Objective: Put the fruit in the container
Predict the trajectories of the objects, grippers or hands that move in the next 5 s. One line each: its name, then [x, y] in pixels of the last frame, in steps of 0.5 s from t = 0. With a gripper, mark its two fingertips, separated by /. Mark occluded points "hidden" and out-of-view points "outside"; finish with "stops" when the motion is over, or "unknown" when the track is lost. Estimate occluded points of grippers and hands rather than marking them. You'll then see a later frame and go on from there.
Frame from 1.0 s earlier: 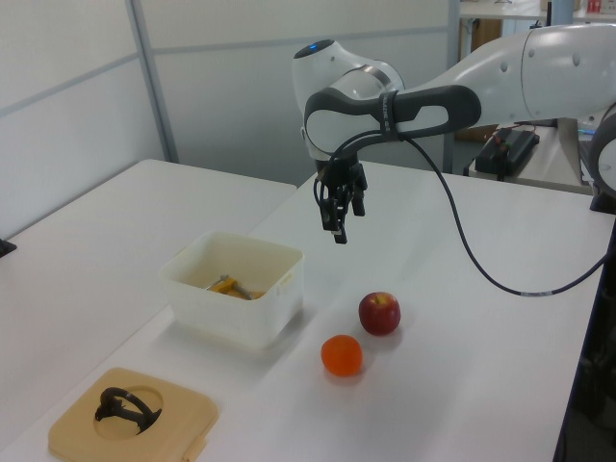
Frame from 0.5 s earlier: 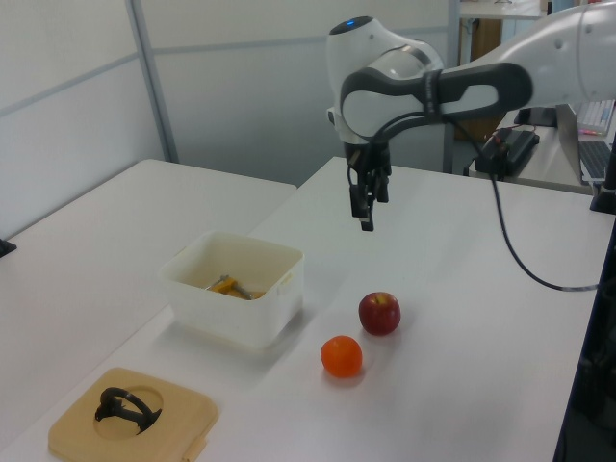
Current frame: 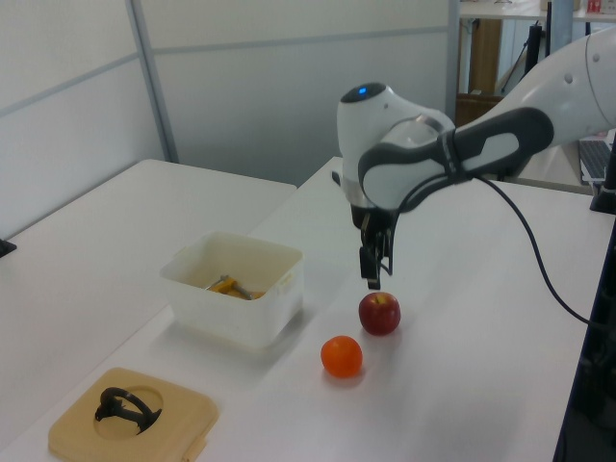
red apple: [379, 314] [379, 314] [376, 311] [360, 291] [294, 227] [274, 285] stops
orange: [342, 356] [342, 356] [342, 356] [342, 356] [342, 356] [342, 356] [342, 356] [342, 357] [342, 358] [327, 343] [293, 271]
gripper: [384, 258]/[375, 288] [387, 288]/[382, 320] [381, 299]/[379, 332] [366, 281]/[360, 310] [305, 219]/[283, 238] [291, 228]/[264, 247] [338, 254]/[319, 280] [349, 304]/[339, 336] [347, 338]/[341, 375] [345, 340]/[342, 371] [300, 259]/[285, 284]

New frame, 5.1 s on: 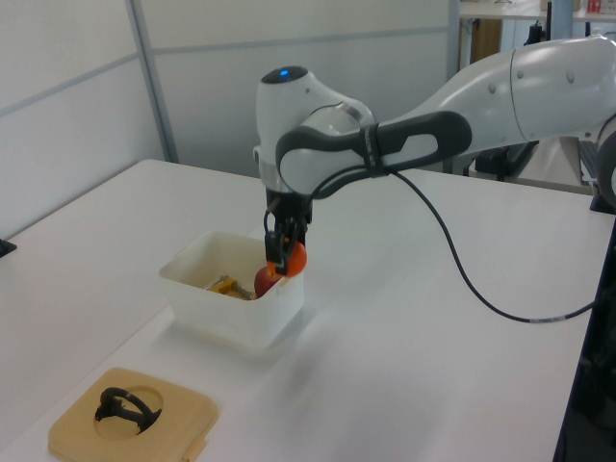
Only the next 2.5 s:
orange: [287, 257] [266, 275] hidden hidden hidden hidden
gripper: [299, 250]/[283, 273] [280, 233]/[257, 256] [318, 223]/[294, 247] [347, 214]/[326, 239] [350, 217]/[330, 242] [350, 216]/[330, 242]

